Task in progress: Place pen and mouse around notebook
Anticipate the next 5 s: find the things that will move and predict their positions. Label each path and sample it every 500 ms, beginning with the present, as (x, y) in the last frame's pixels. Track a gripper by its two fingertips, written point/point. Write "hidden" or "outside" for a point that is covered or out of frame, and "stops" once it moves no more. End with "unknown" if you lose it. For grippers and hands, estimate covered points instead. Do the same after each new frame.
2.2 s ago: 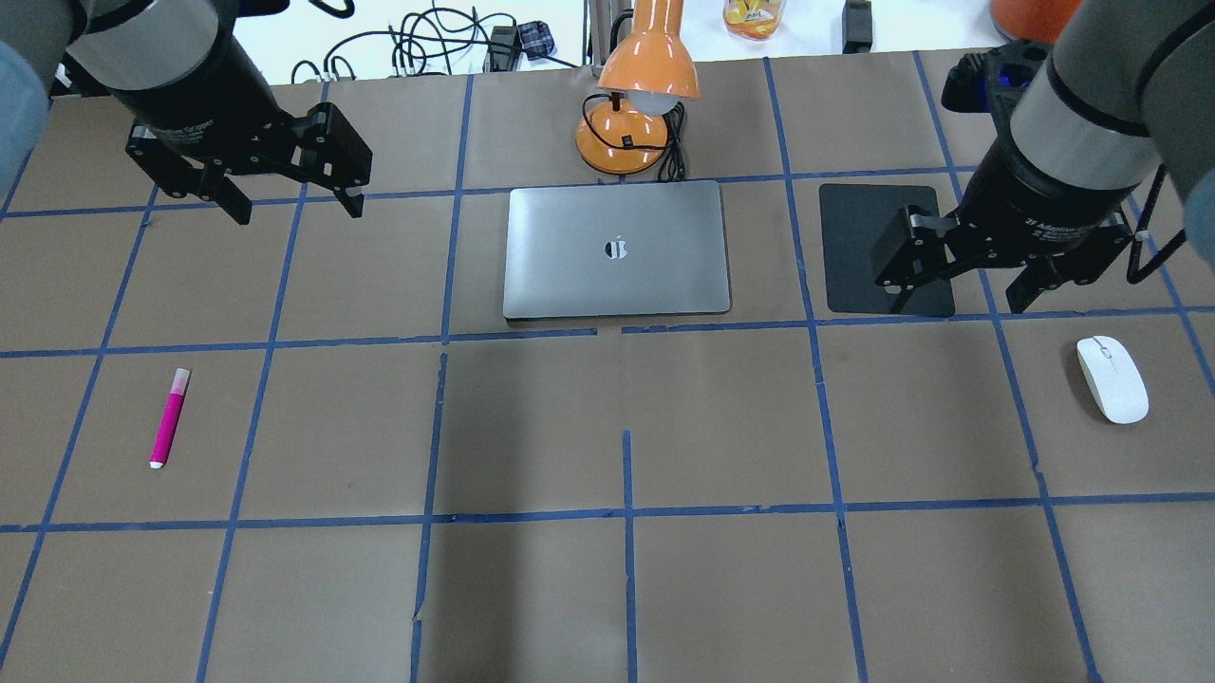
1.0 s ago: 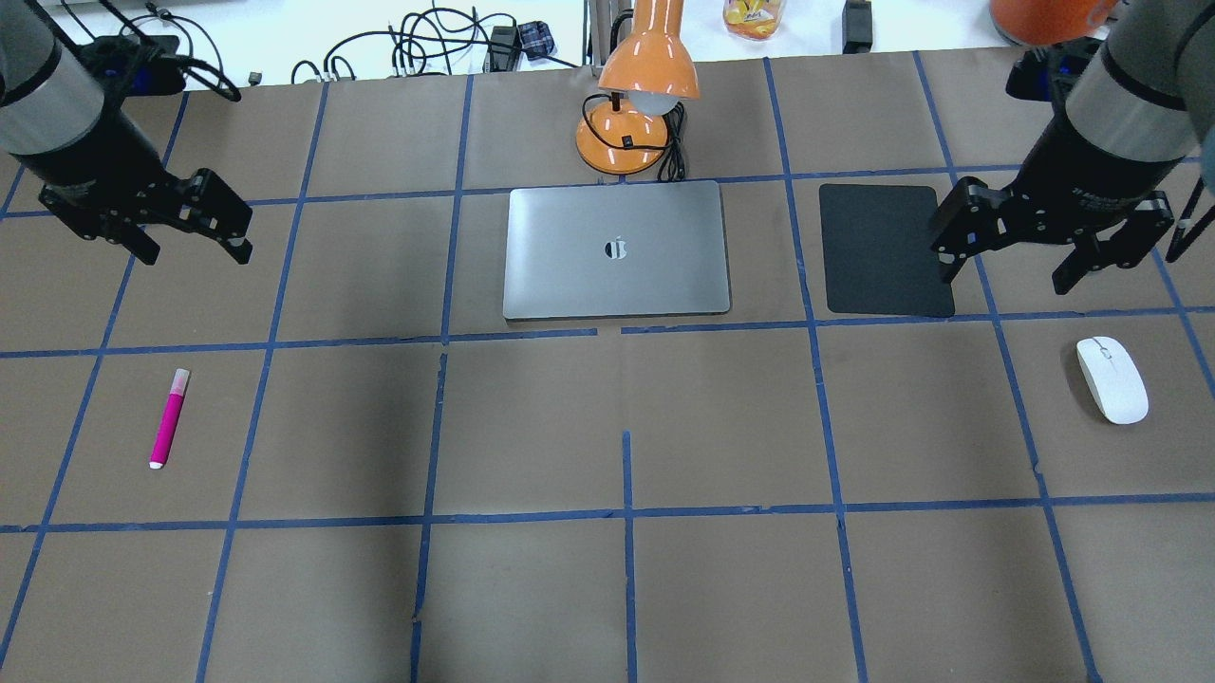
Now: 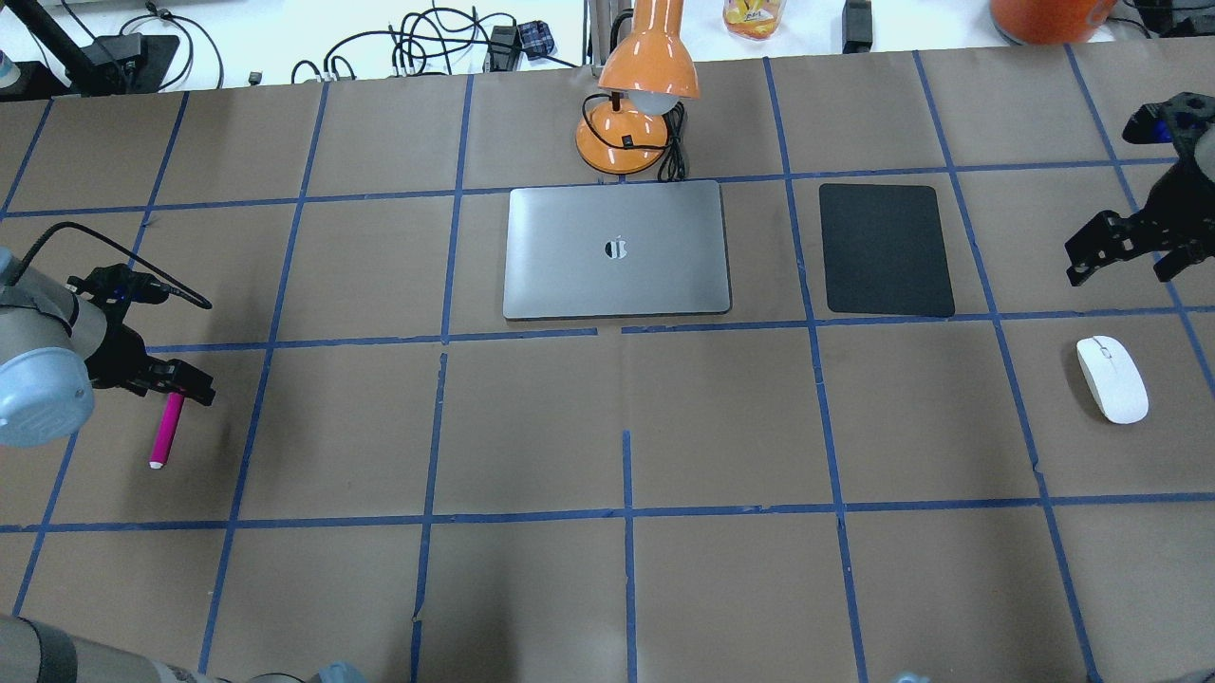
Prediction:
pink marker pen: (169, 417) (169, 417) (155, 417) (153, 417) (154, 417) (159, 419) (164, 421) (180, 405) (262, 389) (388, 378) (531, 390)
white computer mouse: (1112, 379) (1112, 379) (1112, 379) (1112, 379) (1112, 379) (1112, 379) (1112, 379) (1112, 379) (1113, 380) (1114, 381) (1113, 353)
robot's left gripper: (150, 394)/(210, 401) (151, 409)/(195, 413) (168, 414)/(176, 415) (169, 413)/(176, 414) (171, 414)/(178, 415) (167, 414)/(181, 415) (168, 415)/(183, 416) (177, 403)/(190, 402) (248, 372)/(261, 369) (376, 372)/(387, 365) (521, 388)/(529, 377)
robot's right gripper: (1074, 281)/(1155, 277) (1093, 321)/(1166, 314) (1081, 347)/(1149, 341) (1068, 365)/(1135, 359) (1076, 376)/(1144, 369) (1078, 377)/(1143, 370) (1078, 377)/(1141, 371) (1079, 378)/(1139, 372) (1081, 380)/(1135, 374) (1085, 381)/(1130, 376) (1091, 361)/(1137, 356)

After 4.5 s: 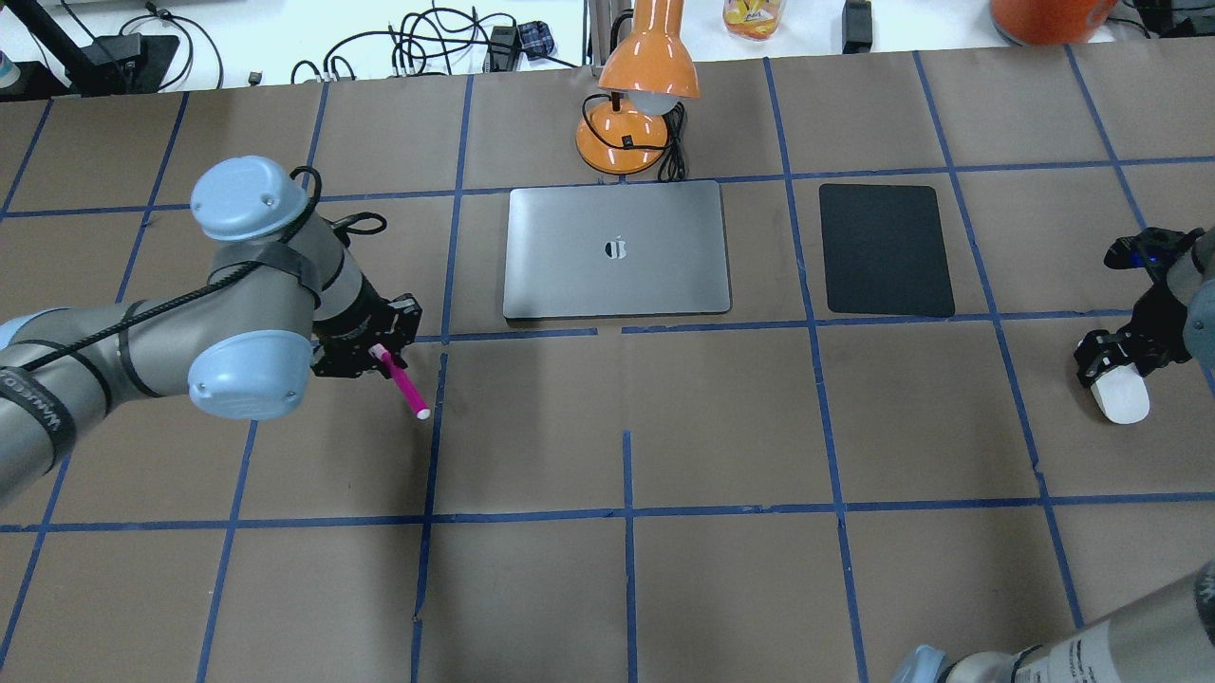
pink marker pen: (397, 378) (542, 391) (604, 406) (617, 420) (628, 433) stops
white computer mouse: (1114, 381) (1113, 351) (1057, 311) (969, 266) (892, 228) (879, 233) stops
robot's left gripper: (386, 374)/(398, 366) (532, 390)/(540, 378) (613, 423)/(616, 411) (612, 437)/(620, 405) (549, 394)/(585, 339) (477, 319)/(548, 290) (410, 267)/(500, 254) (350, 235)/(445, 226) (331, 225)/(428, 213) stops
robot's right gripper: (1085, 380)/(1130, 375) (1091, 358)/(1137, 354) (1031, 303)/(1078, 299) (937, 253)/(982, 253) (862, 225)/(904, 228) (853, 230)/(895, 233) (852, 230)/(896, 232) (847, 220)/(912, 224) (869, 212)/(943, 217) (894, 238)/(989, 242) (877, 270)/(977, 272)

